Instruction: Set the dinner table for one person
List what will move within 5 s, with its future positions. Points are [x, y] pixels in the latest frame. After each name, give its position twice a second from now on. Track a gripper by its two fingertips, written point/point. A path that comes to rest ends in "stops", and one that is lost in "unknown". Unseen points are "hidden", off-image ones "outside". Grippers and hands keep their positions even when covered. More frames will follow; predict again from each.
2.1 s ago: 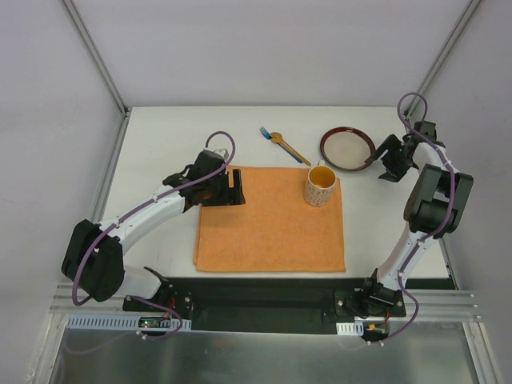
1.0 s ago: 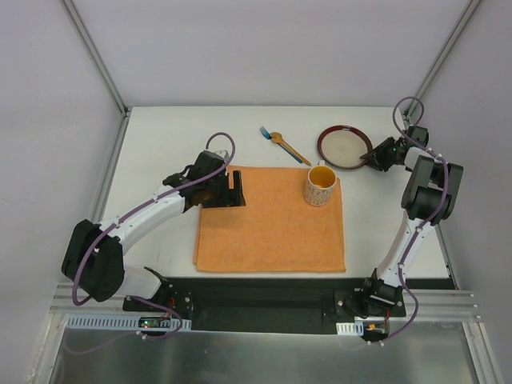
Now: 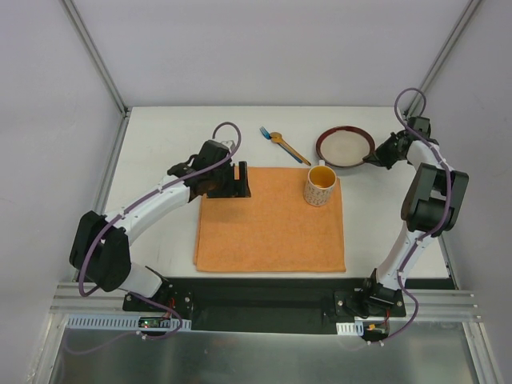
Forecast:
red-rimmed plate: [345, 146] [348, 135] [350, 126] [347, 128] [333, 147] [317, 175] [301, 207] [286, 223] [274, 221] [267, 217] [266, 215]
robot's left gripper: [228, 195]/[250, 194] [228, 194]/[250, 193] [230, 195]/[251, 194] [232, 195]/[253, 194] [234, 191]/[255, 191] [223, 186]/[246, 185] [206, 181]/[231, 175] [203, 184]/[228, 177] [196, 182]/[221, 174] stops
robot's right gripper: [366, 159]/[366, 159] [374, 149]/[374, 149] [372, 142]/[372, 142] [370, 144]/[370, 144] [362, 161]/[362, 161] [346, 188]/[346, 188] [330, 216]/[330, 216] [316, 227]/[316, 227] [299, 218]/[299, 218] [293, 209]/[293, 209] [293, 206]/[293, 206]

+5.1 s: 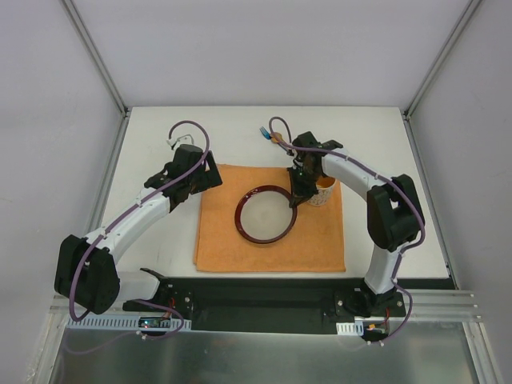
robot's left gripper: [193, 185]/[217, 177] [194, 185]/[219, 178] [198, 187]/[222, 180] [200, 188]/[223, 181] [200, 189]/[223, 182] [203, 191]/[226, 184] [203, 191]/[226, 184] [202, 192]/[225, 185] [201, 192]/[224, 185] stops
robot's right gripper: [294, 206]/[294, 206] [295, 207]/[296, 207] [299, 210]/[308, 208] [298, 211]/[309, 208] [292, 211]/[304, 207] [287, 194]/[299, 191] [310, 177]/[323, 175] [313, 181]/[323, 178] [312, 182]/[322, 179] [311, 171]/[322, 169] [308, 174]/[319, 172]

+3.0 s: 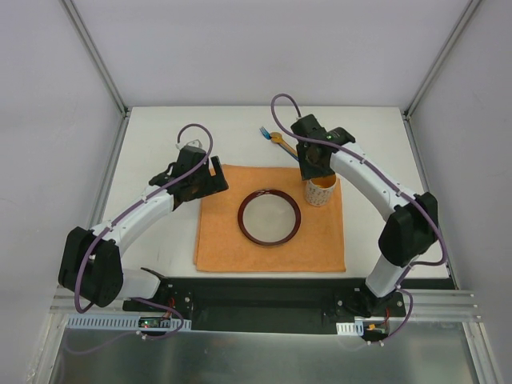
robot's left gripper: [203, 191]/[226, 184] [202, 192]/[225, 185] [201, 192]/[224, 185] [201, 193]/[224, 186] [203, 195]/[226, 189] [210, 199]/[232, 193] stops
robot's right gripper: [310, 177]/[323, 175] [313, 181]/[323, 178] [312, 182]/[322, 179] [311, 171]/[322, 169] [308, 174]/[319, 172] [304, 183]/[312, 182] [309, 182]/[309, 182] [309, 181]/[310, 181] [309, 181]/[309, 181] [310, 179]/[310, 179] [312, 176]/[312, 176]

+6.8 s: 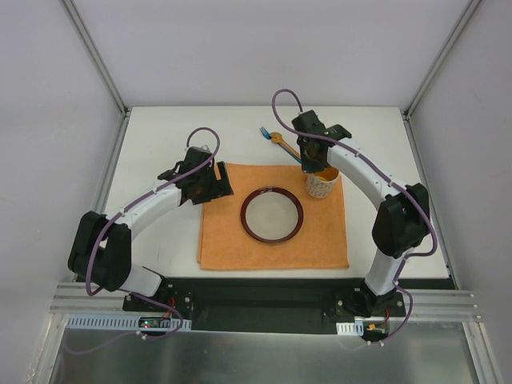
robot's left gripper: [210, 198]/[232, 192] [210, 198]/[232, 191] [210, 198]/[232, 191] [212, 201]/[233, 195] [226, 212]/[234, 209] [226, 211]/[234, 208] [225, 208]/[233, 205] [225, 204]/[234, 201] [225, 202]/[233, 200] [225, 205]/[233, 203] [225, 211]/[232, 209]
robot's right gripper: [313, 170]/[313, 170] [315, 172]/[315, 172] [310, 172]/[320, 171] [310, 159]/[329, 158] [326, 167]/[346, 167] [327, 171]/[346, 171] [327, 168]/[346, 168] [327, 169]/[346, 168] [326, 169]/[345, 168] [326, 170]/[345, 170] [325, 175]/[344, 174]

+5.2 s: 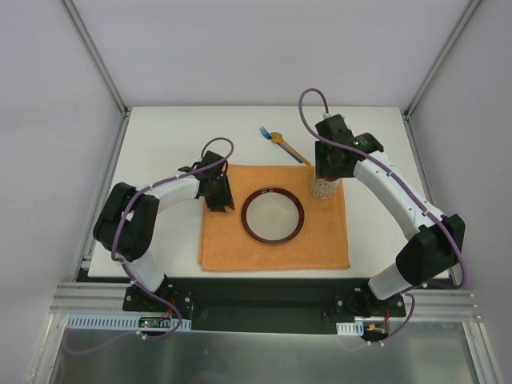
robot's left gripper: [225, 211]/[233, 208] [225, 209]/[234, 207] [225, 208]/[234, 206] [226, 206]/[234, 205] [225, 206]/[234, 205] [227, 197]/[236, 196] [228, 194]/[237, 193] [229, 157]/[254, 151] [221, 165]/[248, 160] [208, 182]/[235, 177] [202, 192]/[229, 187]
robot's right gripper: [325, 175]/[344, 174] [327, 173]/[346, 173] [327, 174]/[346, 173] [327, 175]/[346, 174] [327, 175]/[346, 174] [327, 175]/[346, 174] [327, 174]/[346, 174] [299, 138]/[328, 134] [294, 148]/[319, 141] [282, 131]/[304, 129] [285, 145]/[303, 145]

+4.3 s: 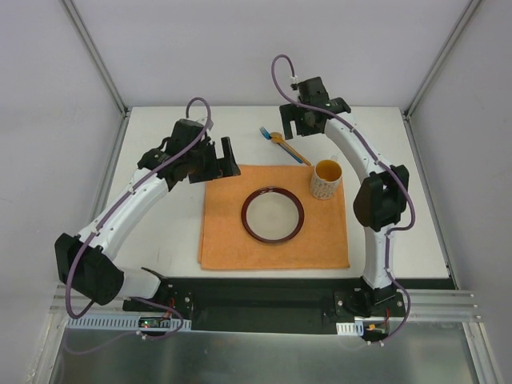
robot's left gripper: [213, 177]/[240, 172] [201, 190]/[228, 186] [203, 193]/[230, 189] [205, 196]/[232, 191] [208, 193]/[235, 189] [212, 196]/[239, 191] [216, 199]/[243, 194] [211, 203]/[238, 199] [211, 203]/[238, 198] [211, 204]/[238, 199] [213, 208]/[240, 203]
robot's right gripper: [289, 136]/[315, 131] [284, 135]/[303, 136] [292, 166]/[311, 165] [294, 166]/[313, 165] [300, 145]/[320, 143] [306, 155]/[326, 154] [307, 160]/[318, 159] [307, 161]/[307, 161] [301, 154]/[315, 153] [307, 145]/[320, 138] [309, 153]/[321, 145]

